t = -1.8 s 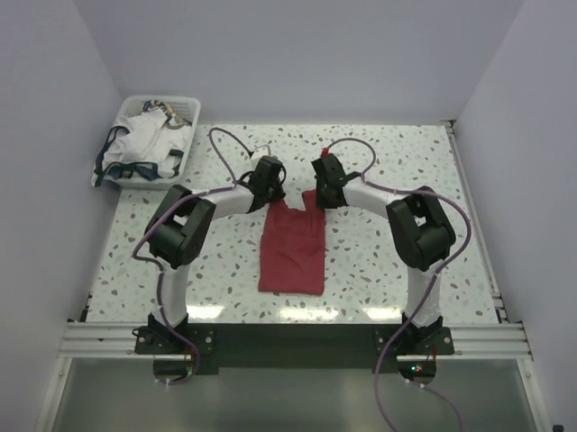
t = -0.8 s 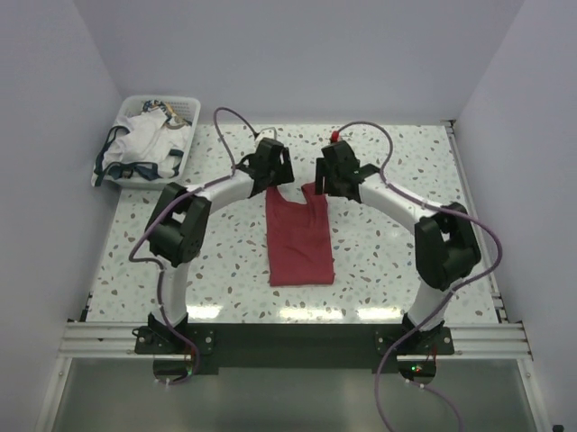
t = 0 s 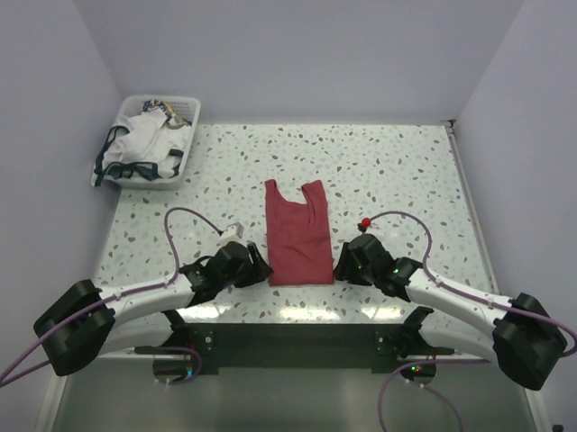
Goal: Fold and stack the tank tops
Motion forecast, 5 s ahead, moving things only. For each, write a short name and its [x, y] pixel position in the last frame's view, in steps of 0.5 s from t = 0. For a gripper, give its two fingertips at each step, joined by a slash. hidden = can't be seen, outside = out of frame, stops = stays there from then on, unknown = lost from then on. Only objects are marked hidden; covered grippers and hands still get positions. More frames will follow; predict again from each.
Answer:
red tank top: [299, 237] [299, 237] [299, 237] [299, 237] [299, 237] [296, 250] [294, 261] [295, 244] [296, 215] [298, 197] [298, 195]
robot's left gripper: [257, 275]/[271, 271] [268, 284]/[280, 279] [265, 287]/[275, 281] [270, 284]/[278, 280] [272, 283]/[274, 282] [270, 290]/[270, 290] [269, 298]/[269, 298] [267, 244]/[267, 244] [275, 188]/[275, 188] [279, 172]/[291, 165] [272, 152]/[279, 149]
robot's right gripper: [334, 272]/[348, 275] [328, 275]/[340, 278] [332, 279]/[342, 283] [328, 280]/[338, 284] [327, 282]/[331, 283] [325, 288]/[325, 288] [313, 297]/[313, 297] [322, 257]/[323, 257] [326, 205]/[327, 205] [319, 182]/[335, 186] [312, 173]/[322, 174]

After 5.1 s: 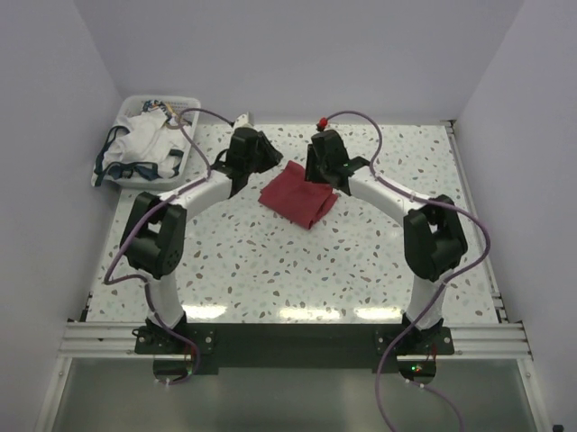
red tank top: [298, 195] [307, 199] [310, 211] [312, 219] [313, 221] [312, 222] [316, 231] [325, 239] [335, 241] [357, 247] [380, 253]
robot's left gripper: [276, 159]/[282, 156] [293, 196]/[297, 195] [292, 197]/[296, 196] [295, 227]/[298, 227] [295, 229]/[298, 228] [294, 229]/[298, 229] [285, 226]/[292, 225] [283, 237]/[294, 234] [286, 242]/[299, 239] [306, 240]/[314, 239] [353, 251]/[358, 251]
robot's right gripper: [308, 174]/[318, 174] [324, 187]/[333, 188] [322, 226]/[330, 228] [319, 201]/[327, 204] [329, 200]/[337, 203] [332, 229]/[339, 231] [344, 248]/[344, 248] [349, 250]/[361, 253] [349, 229]/[362, 231] [350, 199]/[362, 201] [359, 179]/[370, 181]

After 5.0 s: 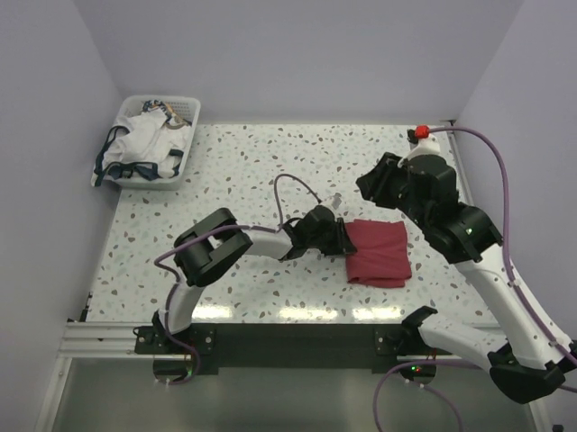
red tank top: [378, 253] [412, 260] [435, 264] stops
white tank top with navy trim: [143, 144] [143, 144] [143, 144] [143, 144] [143, 144] [143, 144] [143, 144] [143, 144] [146, 134] [150, 115] [187, 113]
robot's left gripper: [350, 251]/[355, 251] [384, 259]/[388, 258] [408, 260]/[412, 259] [410, 263]/[420, 262] [387, 252]/[399, 251] [315, 216]/[329, 214] [191, 162]/[207, 152] [161, 179]/[176, 166] [161, 157]/[161, 157] [148, 57]/[148, 57] outside
robot's right gripper: [359, 179]/[370, 181] [362, 183]/[373, 185] [365, 186]/[376, 188] [366, 190]/[377, 192] [365, 189]/[377, 190] [354, 187]/[367, 188] [331, 193]/[343, 194] [320, 193]/[332, 194] [317, 196]/[328, 196] [295, 172]/[305, 172] [303, 153]/[314, 153]

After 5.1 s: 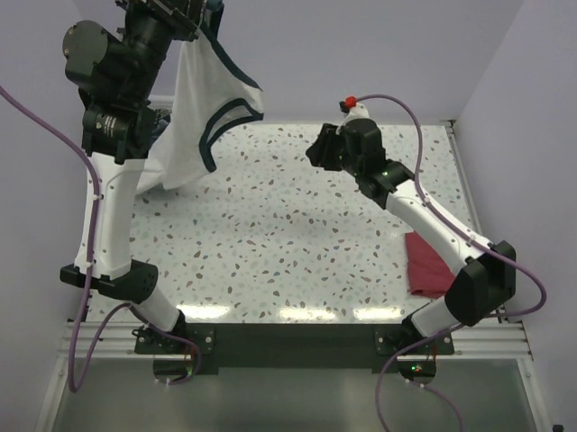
white tank top with navy trim: [200, 114] [208, 122] [217, 124] [217, 131] [229, 141] [269, 173] [273, 173] [264, 180] [279, 185] [302, 193] [310, 195]
robot's left gripper: outside outside outside [218, 1]/[218, 1] [262, 21]/[262, 21] [345, 83]/[345, 83] [335, 82]/[335, 82] [271, 117]/[287, 116] [240, 132]/[257, 127] [231, 189]/[247, 181] [243, 197]/[258, 194]
robot's right gripper: [307, 152]/[319, 153] [254, 175]/[274, 160] [246, 126]/[274, 114] [253, 114]/[282, 105] [327, 91]/[327, 91] [339, 137]/[360, 137] [279, 212]/[300, 211] [251, 203]/[268, 203] [285, 212]/[289, 212] [351, 181]/[363, 184] [325, 221]/[339, 222]

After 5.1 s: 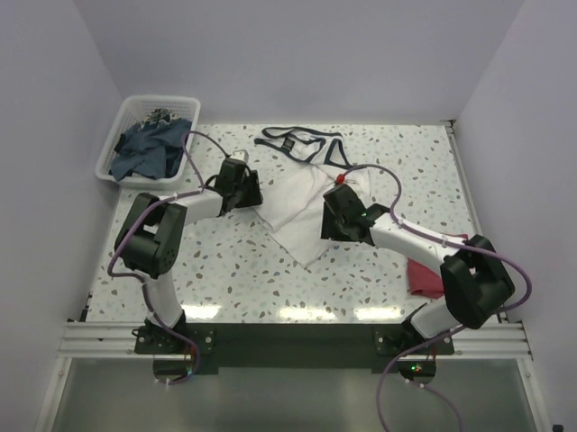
white tank top with navy trim: [310, 195] [310, 195] [306, 198] [299, 206] [297, 206] [295, 188] [297, 180] [299, 185] [301, 194] [304, 203] [305, 205]
robot's left gripper: [247, 200]/[262, 198] [258, 199]/[260, 199] [248, 205]/[248, 205] [235, 232]/[235, 232] [238, 238]/[248, 233] [256, 260]/[260, 258] [281, 255]/[297, 249] [276, 257]/[286, 253] [243, 240]/[243, 240] [222, 237]/[232, 233] [229, 248]/[241, 243]
robot's right gripper: [324, 234]/[338, 235] [307, 257]/[321, 257] [314, 263]/[314, 263] [366, 252]/[366, 252] [362, 220]/[362, 220] [334, 140]/[334, 140] [334, 131]/[335, 131] [343, 134]/[343, 134] [377, 127]/[377, 127] [388, 204]/[388, 204] [394, 221]/[394, 221]

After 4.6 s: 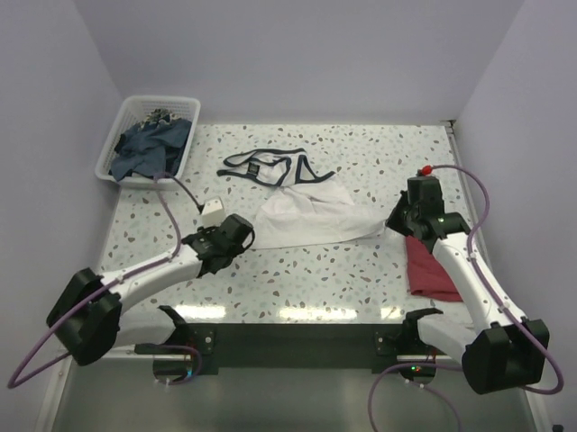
white tank top with navy trim: [304, 204] [306, 205] [307, 206] [307, 206] [304, 165] [304, 158] [308, 198] [296, 146] [299, 162] [300, 182] [300, 202]
robot's left gripper: [220, 247]/[234, 243] [229, 245]/[239, 240] [240, 249]/[246, 244] [247, 249]/[249, 247] [231, 173]/[231, 173] [115, 25]/[115, 25] [193, 25]/[193, 25] [212, 11]/[212, 11] [192, 59]/[192, 59] [225, 236]/[225, 235] [206, 242]/[216, 236]
robot's right gripper: [388, 221]/[388, 221] [398, 221]/[398, 221] [406, 222]/[406, 222] [406, 223]/[406, 223] [406, 164]/[406, 164] [538, 66]/[538, 66] [450, 39]/[450, 39] [386, 31]/[386, 31] [411, 84]/[411, 84] [382, 249]/[383, 250] [383, 250]/[396, 259]

